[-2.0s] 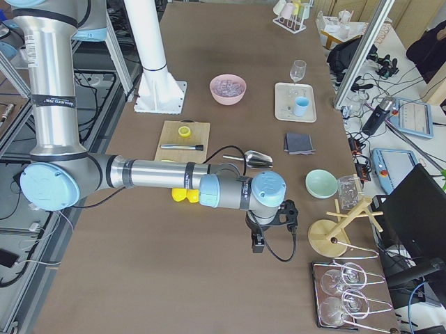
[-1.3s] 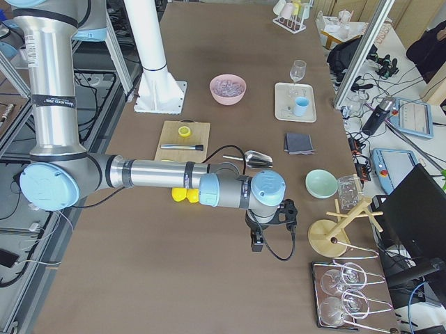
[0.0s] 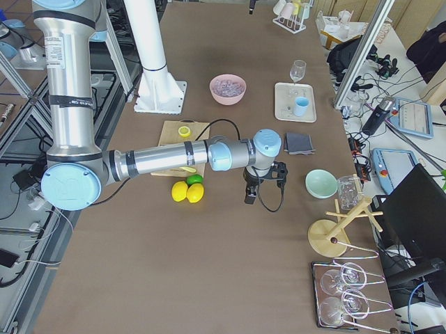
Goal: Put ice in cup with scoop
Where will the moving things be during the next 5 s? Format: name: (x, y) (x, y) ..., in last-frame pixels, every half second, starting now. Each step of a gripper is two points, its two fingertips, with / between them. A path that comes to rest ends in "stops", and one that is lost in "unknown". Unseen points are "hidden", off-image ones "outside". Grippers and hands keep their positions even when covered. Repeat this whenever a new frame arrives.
metal ice scoop: hidden (253, 159) (253, 159) (253, 159) (253, 159) (253, 151) (254, 134) (249, 120) (240, 108) (232, 94) (229, 89)
robot's left gripper: (252, 12)/(250, 17) (251, 28)/(246, 31) (248, 41)/(241, 42) (244, 52)/(234, 52) (240, 62)/(228, 60) (239, 65)/(225, 64) (234, 70)/(220, 70) (233, 76)/(219, 75) stops
robot's right gripper: (248, 181)/(247, 201) (243, 163)/(240, 180) (236, 149)/(234, 166) (232, 150)/(231, 165) (232, 154)/(231, 164) (229, 156)/(229, 160) (230, 136)/(230, 140) (232, 128)/(234, 132) (235, 121)/(239, 122) (229, 110)/(234, 110) (229, 94)/(234, 95)

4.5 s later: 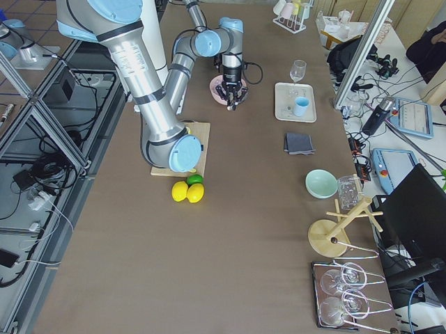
metal ice scoop: (231, 93) (229, 89) stops
robot's left gripper: (234, 74)/(219, 74) (233, 76)/(219, 76) (235, 80)/(220, 81) (235, 85)/(220, 85) (232, 88)/(218, 88) stops
robot's right gripper: (229, 110)/(234, 110) (230, 94)/(234, 95) (226, 89)/(231, 89) (221, 90)/(225, 91) (220, 90)/(224, 90) (221, 89)/(225, 90) (222, 91)/(226, 92) (222, 92)/(227, 93) (223, 93)/(227, 94) stops

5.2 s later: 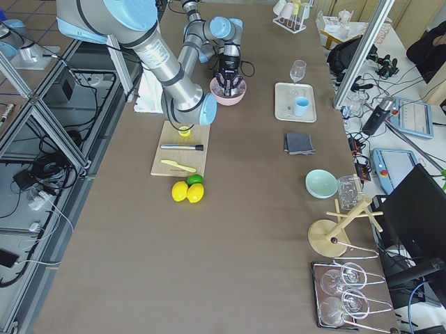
metal ice scoop: (228, 87) (228, 86) (229, 86) (230, 86) (231, 86) (233, 84) (234, 82) (235, 78) (235, 69) (240, 69) (249, 77)
robot's left gripper: (232, 89)/(218, 89) (232, 89)/(218, 89) (232, 89)/(218, 89) (232, 89)/(218, 89) (232, 90)/(218, 89) (232, 90)/(218, 90) (233, 90)/(218, 89) (237, 86)/(223, 85) (243, 83)/(229, 82) (245, 82)/(231, 82) (252, 75)/(238, 74)
robot's right gripper: (225, 97)/(229, 97) (224, 99)/(228, 100) (224, 99)/(228, 100) (224, 99)/(227, 100) (225, 100)/(228, 101) (225, 100)/(228, 101) (225, 100)/(228, 101) (225, 97)/(228, 98) (223, 91)/(226, 91) (226, 80)/(229, 81) (231, 89)/(234, 90)

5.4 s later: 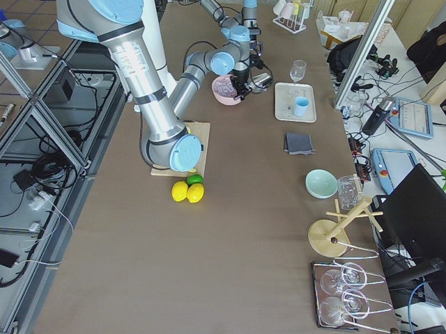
metal ice scoop: (257, 83) (266, 89) (276, 94) (281, 95) (287, 95) (290, 94) (284, 92) (282, 91) (280, 91) (278, 97) (276, 107)
robot's left gripper: (256, 63)/(243, 63) (262, 50)/(249, 52) (265, 40)/(254, 44) (263, 24)/(255, 28) (257, 6)/(252, 11) outside outside stops
robot's right gripper: (239, 97)/(242, 100) (245, 101)/(247, 103) (256, 97)/(258, 100) (267, 96)/(269, 99) (272, 94)/(274, 96) (272, 92)/(274, 94) (268, 90)/(270, 92) (265, 89)/(267, 91) (265, 88)/(267, 90) (265, 88)/(267, 90) (264, 94)/(266, 97)

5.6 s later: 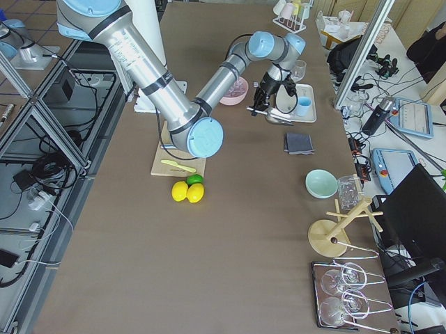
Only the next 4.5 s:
metal ice scoop: (275, 117) (263, 131) (252, 146) (251, 153) (252, 160) hidden hidden hidden hidden (252, 161)
robot's right gripper: (251, 113)/(252, 116) (239, 132)/(239, 135) (228, 146)/(229, 149) (227, 155)/(227, 158) (229, 157)/(229, 163) (240, 147)/(241, 162) (261, 160)/(262, 178) (251, 207)/(255, 231) (241, 222)/(243, 249) (240, 222)/(243, 249)

